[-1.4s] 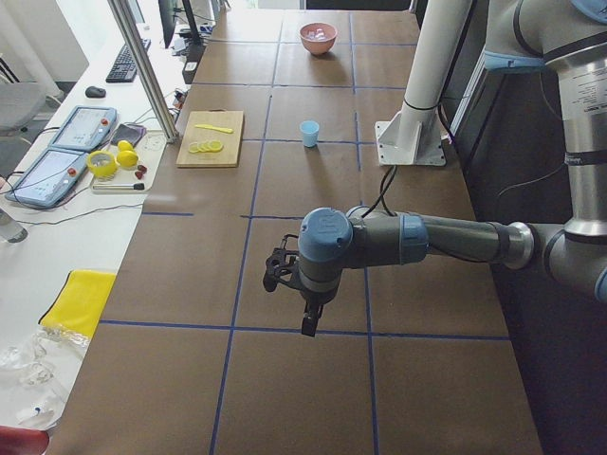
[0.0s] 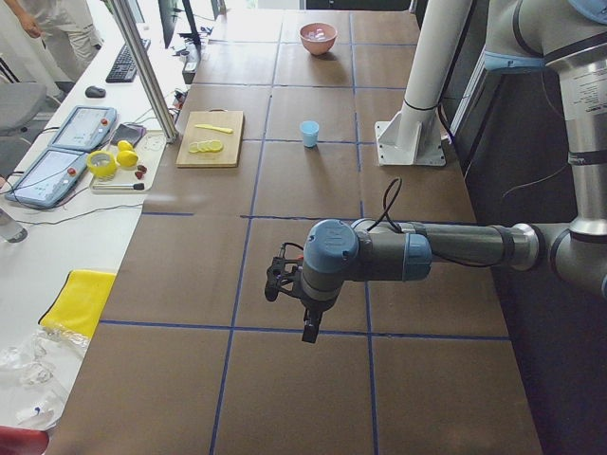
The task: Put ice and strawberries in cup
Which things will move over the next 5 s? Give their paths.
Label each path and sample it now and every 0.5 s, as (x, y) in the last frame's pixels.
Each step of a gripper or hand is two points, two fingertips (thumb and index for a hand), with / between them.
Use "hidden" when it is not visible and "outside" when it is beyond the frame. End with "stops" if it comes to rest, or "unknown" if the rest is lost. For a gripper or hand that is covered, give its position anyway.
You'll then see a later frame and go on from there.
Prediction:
clear ice cube: (321, 36) (321, 36) (321, 36) (321, 36) (321, 36) (321, 36) (321, 36) (321, 36) (321, 35) (319, 31) (310, 27)
person's right hand: (40, 31)/(37, 37) (62, 53)/(62, 58) (83, 75)/(88, 78) (95, 86)/(102, 89) stops
robot's right gripper: (332, 5)/outside (328, 14)/(328, 9) (323, 21)/(324, 15) (322, 28)/(323, 21) (321, 32)/(322, 26) (323, 34)/(323, 28) (323, 35)/(324, 29) (324, 36)/(324, 31) (324, 35)/(324, 33) (322, 27)/(322, 25) (310, 20)/(310, 19)

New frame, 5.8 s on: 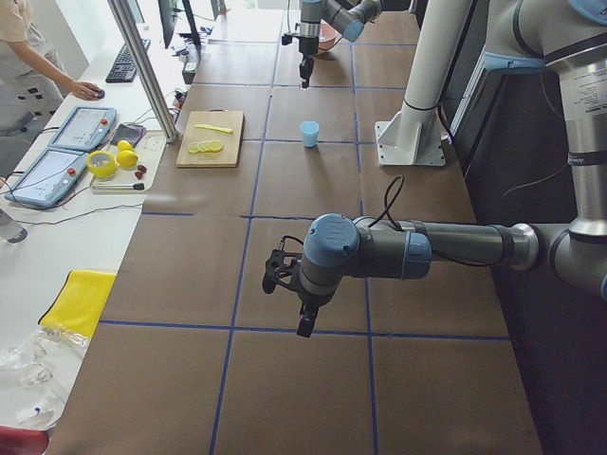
clear ice cube: (304, 87) (306, 101) (307, 114) (308, 125) hidden hidden hidden hidden hidden hidden hidden
person's right hand: (94, 87)/(101, 91) (104, 72)/(111, 75) (113, 57)/(121, 60) (122, 45)/(130, 48) (122, 45)/(131, 48) (122, 45)/(131, 48) (116, 53)/(124, 56) (99, 74)/(107, 76) (89, 86)/(97, 88) (90, 82)/(98, 84) (93, 69)/(103, 71)
robot's right gripper: (305, 89)/(306, 88) (305, 120)/(306, 118) (307, 123)/(309, 121) (309, 125)/(312, 121) (308, 125)/(313, 118) (298, 102)/(304, 96) (292, 47)/(296, 44) (306, 25)/(303, 20) (315, 20)/(308, 14) (319, 22)/(311, 16) (321, 27)/(314, 21)

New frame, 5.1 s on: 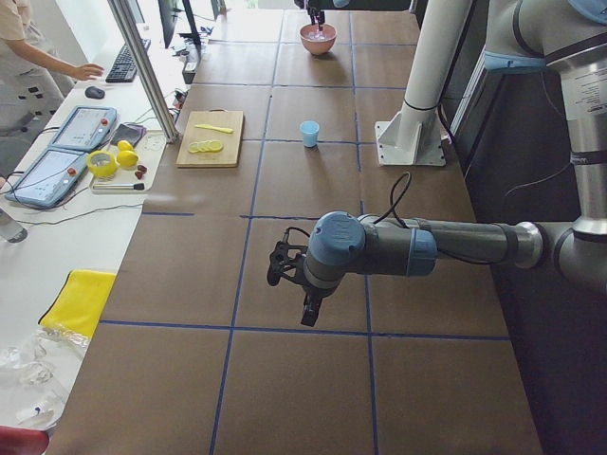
clear ice cube: (320, 33) (320, 33) (320, 33) (319, 30) (319, 23) (316, 26) (307, 61) (308, 90) (308, 119) hidden hidden
person's right hand: (93, 67)/(103, 69) (102, 65)/(112, 67) (110, 63)/(121, 65) (109, 67)/(120, 69) (98, 77)/(108, 78) (95, 77)/(104, 78) (120, 45)/(129, 48) (106, 64)/(114, 67) (91, 83)/(100, 85) (89, 86)/(97, 88) (86, 85)/(94, 87)
robot's right gripper: (321, 28)/(314, 22) (322, 30)/(316, 25) (322, 31)/(317, 26) (320, 28)/(318, 27) (320, 16)/(319, 14) (315, 24)/(314, 23) (308, 60)/(307, 59) (307, 105)/(307, 103) (309, 122)/(310, 120) (308, 124)/(310, 119) (298, 107)/(302, 102)

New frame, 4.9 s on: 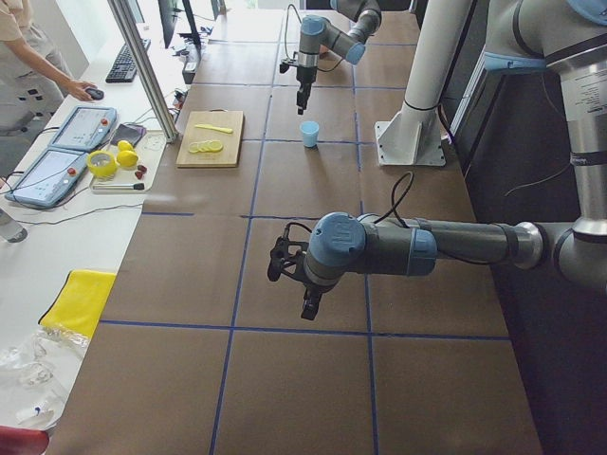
clear ice cube: hidden hidden hidden (311, 36) (311, 36) (311, 36) (311, 36) (311, 36) (309, 35) (303, 34) (297, 32)
person's right hand: (88, 85)/(97, 87) (75, 81)/(79, 85) (62, 76)/(61, 83) (56, 70)/(52, 78) (59, 63)/(55, 71) (62, 55)/(58, 63) (64, 49)/(61, 57) (67, 43)/(65, 50) (70, 39)/(67, 46) stops
robot's right gripper: (301, 113)/(304, 108) (291, 64)/(293, 60) (302, 30)/(302, 25) (313, 23)/(312, 16) (311, 28)/(310, 20) (310, 32)/(309, 24) (311, 34)/(311, 27) (312, 35)/(311, 30) (311, 34)/(311, 31) (309, 25)/(309, 23) (299, 27)/(299, 26)

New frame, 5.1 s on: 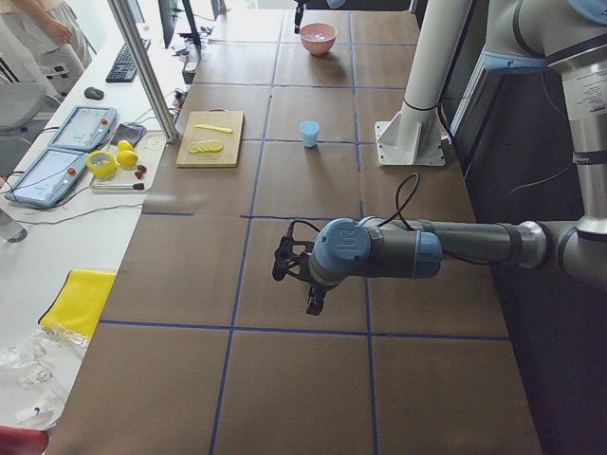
clear ice cube: (296, 32) (300, 65) (303, 98) (306, 118) (308, 123) hidden hidden hidden hidden hidden hidden
robot's left gripper: (312, 303)/(321, 267) (312, 301)/(320, 265) (312, 300)/(320, 265) (312, 301)/(320, 265) (312, 302)/(320, 266) (312, 302)/(321, 267) (308, 293)/(313, 258) (305, 270)/(307, 240) (298, 271)/(300, 245) (295, 272)/(296, 248) (300, 273)/(301, 252)
robot's right gripper: (297, 29)/(298, 28) (290, 59)/(292, 59) (302, 101)/(304, 100) (307, 120)/(310, 119) (308, 122)/(310, 120) (307, 122)/(312, 119) (296, 101)/(303, 99) (287, 59)/(296, 57) (287, 52)/(295, 50) stops

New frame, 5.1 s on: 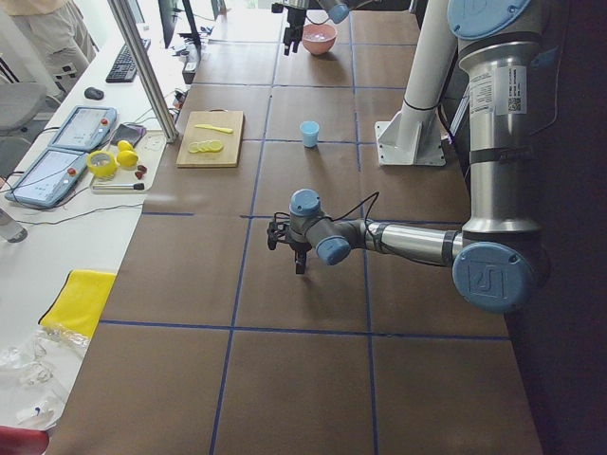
person's right hand: outside outside outside outside (66, 36)/(63, 44) (65, 39)/(62, 46) (61, 49)/(57, 56) (64, 41)/(61, 48) (70, 26)/(67, 33) outside outside
robot's left gripper: (300, 273)/(301, 253) (301, 262)/(302, 254) (306, 199)/(305, 192) (314, 135)/(313, 128) (312, 123)/(312, 116) (307, 122)/(307, 115) (306, 127)/(304, 113) (300, 130)/(298, 112) (276, 144)/(275, 125) (253, 181)/(257, 160) (226, 235)/(238, 212)
robot's right gripper: (287, 54)/(294, 51) (287, 54)/(294, 51) (287, 54)/(294, 51) (287, 53)/(294, 51) (287, 53)/(294, 50) (287, 52)/(295, 50) (287, 52)/(295, 50) (285, 49)/(292, 46) (281, 26)/(288, 24) (281, 6)/(285, 0) outside

